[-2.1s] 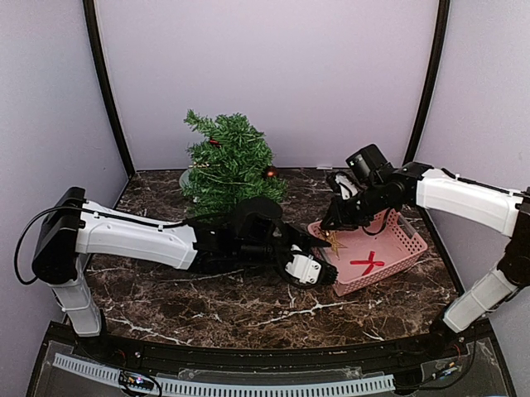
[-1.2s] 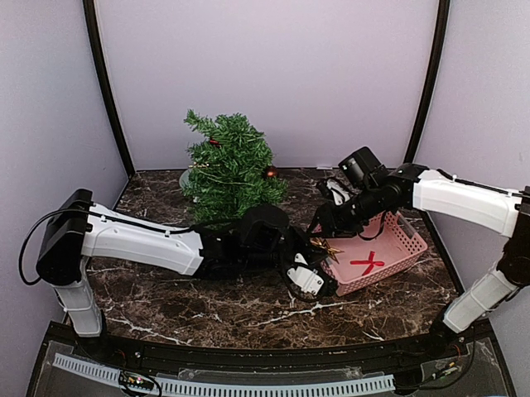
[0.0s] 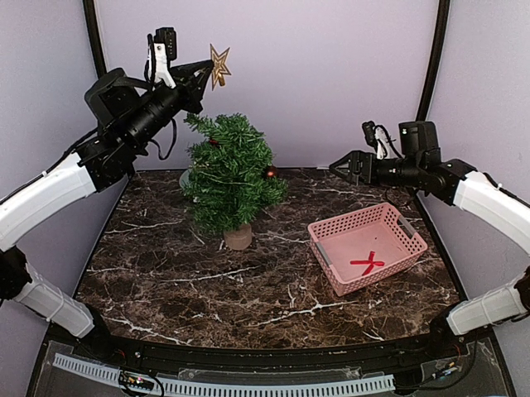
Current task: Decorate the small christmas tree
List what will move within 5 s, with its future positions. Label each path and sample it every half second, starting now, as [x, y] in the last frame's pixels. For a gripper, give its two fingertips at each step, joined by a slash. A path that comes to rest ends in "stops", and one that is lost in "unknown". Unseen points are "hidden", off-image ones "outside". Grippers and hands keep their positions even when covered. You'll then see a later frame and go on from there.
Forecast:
gold star topper: [219, 66] [220, 80] [220, 89] [216, 92] [207, 86] [217, 96] [217, 99] [213, 99] stops
robot's left gripper: [211, 64]/[211, 64] [205, 73]/[206, 73] [214, 87]/[215, 87] [213, 95]/[214, 95] [199, 82]/[200, 81] [209, 92]/[210, 92] [210, 95]/[210, 95] [205, 95]/[206, 95] [203, 93]/[203, 93] [203, 92]/[203, 92] [203, 97]/[204, 97]
robot's right gripper: [331, 168]/[352, 175] [328, 170]/[349, 175] [327, 171]/[347, 177] [326, 172]/[347, 177] [325, 172]/[346, 178] [325, 172]/[346, 178] [325, 173]/[346, 178] [325, 173]/[346, 179] [323, 172]/[342, 177] [296, 140]/[311, 137] [251, 120]/[267, 114]

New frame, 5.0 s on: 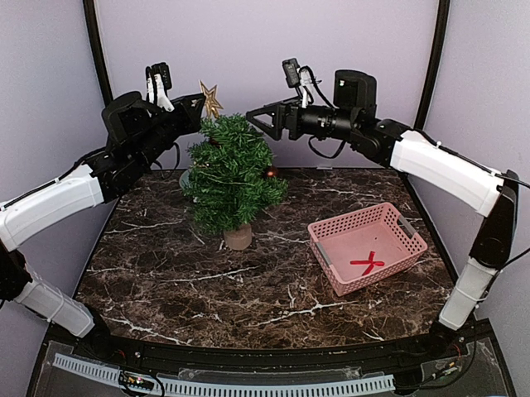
robot's left gripper: [203, 97]/[204, 97] [203, 98]/[203, 98] [204, 98]/[204, 98] [202, 97]/[202, 97] [201, 98]/[202, 98] [207, 99]/[207, 99] [209, 100]/[209, 100] [207, 104]/[207, 103] [201, 110]/[208, 107] [178, 100]/[195, 92] [165, 121]/[185, 113]
robot's right gripper: [247, 117]/[264, 111] [231, 131]/[246, 124] [235, 130]/[244, 126] [237, 126]/[238, 126] [236, 126]/[237, 126] [236, 127]/[236, 126] [236, 127]/[237, 126] [236, 127]/[236, 126] [236, 126]/[237, 126] [234, 131]/[240, 127] [235, 136]/[254, 125]

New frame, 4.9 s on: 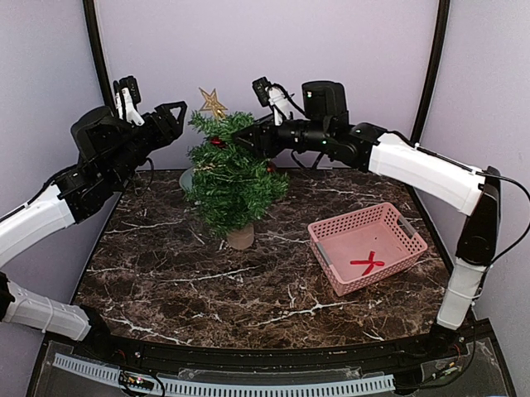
red ribbon bow: [369, 263] [369, 263] [368, 263] [368, 262] [367, 261] [345, 238] [280, 245] [272, 267] [268, 287] [265, 301] [265, 301]
robot's left gripper: [166, 113]/[185, 105] [159, 127]/[179, 119] [149, 158]/[169, 148] [150, 172]/[169, 163] [147, 172]/[165, 162] [146, 172]/[163, 162] [137, 169]/[152, 159] [143, 177]/[158, 171] [158, 185]/[172, 185] [236, 236]/[239, 249] [263, 275]/[263, 284]
robot's right gripper: [232, 138]/[248, 129] [248, 133]/[271, 121] [338, 172]/[360, 170] [362, 245]/[375, 243] [366, 264]/[375, 261] [352, 230]/[353, 230] [277, 242]/[277, 242] [261, 297]/[263, 286] [278, 259]/[288, 239] [311, 230]/[322, 218] [323, 230]/[334, 221]

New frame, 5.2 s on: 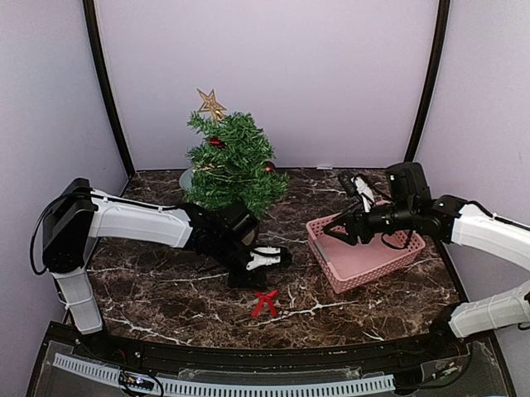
red ribbon bow: [265, 301] [265, 301] [263, 299] [245, 256] [225, 213] [226, 205] [221, 202] [221, 197] [225, 195] stops
robot's left gripper: [265, 282]/[265, 289] [266, 293]/[266, 298] [264, 295]/[264, 295] [246, 247]/[246, 248] [220, 199]/[220, 199] [227, 194]/[227, 194] [220, 189]/[220, 190] [216, 184]/[216, 184] [224, 185]/[224, 186] [228, 182]/[228, 183] [228, 181]/[229, 187]

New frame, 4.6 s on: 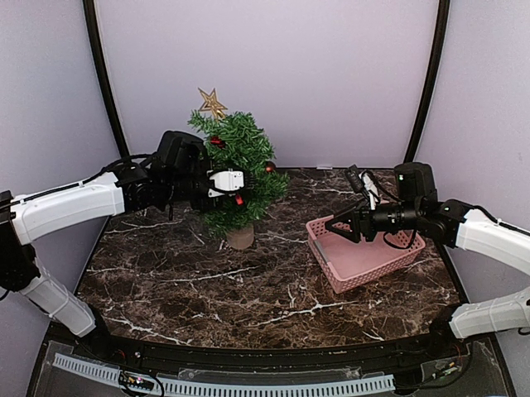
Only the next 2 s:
robot's left gripper: [228, 183]/[228, 183] [228, 180]/[229, 189] [218, 179]/[220, 195] [199, 180]/[209, 206] [146, 158]/[173, 165]
robot's right gripper: [327, 225]/[335, 217] [327, 225]/[335, 217] [327, 225]/[335, 217] [328, 220]/[336, 212] [324, 185]/[339, 178]

